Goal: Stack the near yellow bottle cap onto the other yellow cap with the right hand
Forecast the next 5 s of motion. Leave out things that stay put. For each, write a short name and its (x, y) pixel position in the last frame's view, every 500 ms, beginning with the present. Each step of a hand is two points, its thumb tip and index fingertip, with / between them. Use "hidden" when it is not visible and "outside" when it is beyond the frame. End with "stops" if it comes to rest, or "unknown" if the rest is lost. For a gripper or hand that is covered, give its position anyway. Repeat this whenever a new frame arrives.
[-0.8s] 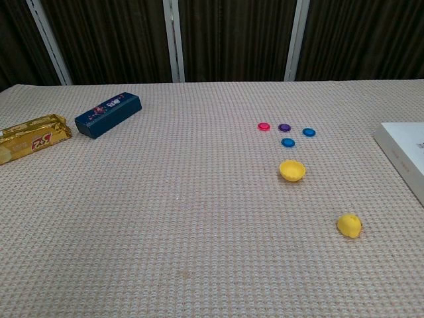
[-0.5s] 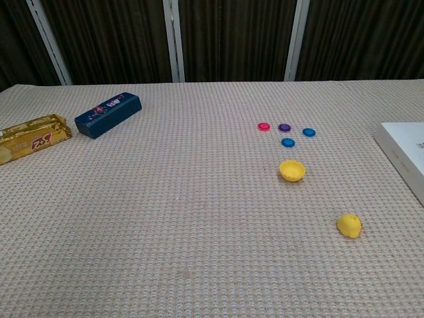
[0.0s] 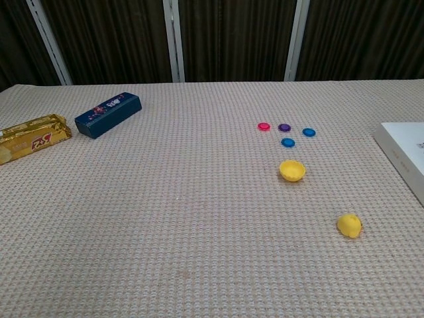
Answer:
right hand: outside outside outside (375, 209)/(363, 162) (366, 226)/(355, 183) (357, 237)/(347, 195) (347, 243)/(339, 207) (342, 240)/(335, 212) (341, 236)/(336, 215) (342, 236)/(336, 213) (346, 236)/(338, 211)

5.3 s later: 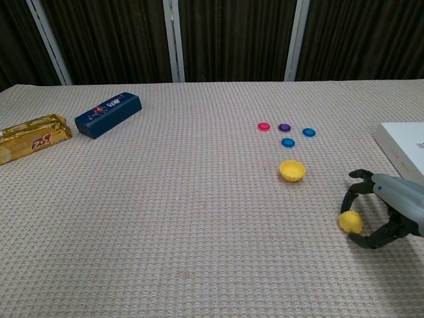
small rounded yellow cap: (350, 222) (351, 217) (339, 175) (302, 157) (277, 156) (271, 163) (276, 165) (287, 166) (293, 164) stops
right hand: (348, 235)/(343, 213) (350, 230)/(344, 209) (337, 187)/(332, 167) (301, 169)/(296, 149) (275, 167)/(272, 149) (270, 175)/(266, 156) (274, 176)/(271, 158) (286, 176)/(282, 158) (292, 174)/(289, 156) (293, 173)/(289, 155) (290, 172)/(286, 155)

